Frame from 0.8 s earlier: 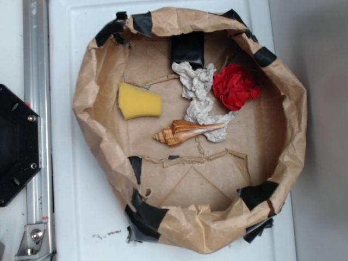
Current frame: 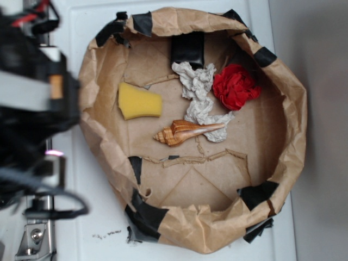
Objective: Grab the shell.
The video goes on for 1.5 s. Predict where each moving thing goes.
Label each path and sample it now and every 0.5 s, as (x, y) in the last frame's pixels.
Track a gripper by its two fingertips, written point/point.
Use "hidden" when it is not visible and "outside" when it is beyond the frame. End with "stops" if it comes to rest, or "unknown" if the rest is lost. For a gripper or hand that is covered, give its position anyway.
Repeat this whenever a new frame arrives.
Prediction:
black robot gripper: (48, 177)/(54, 68) (139, 168)/(150, 81) (172, 182)/(185, 103) (200, 184)/(209, 109)

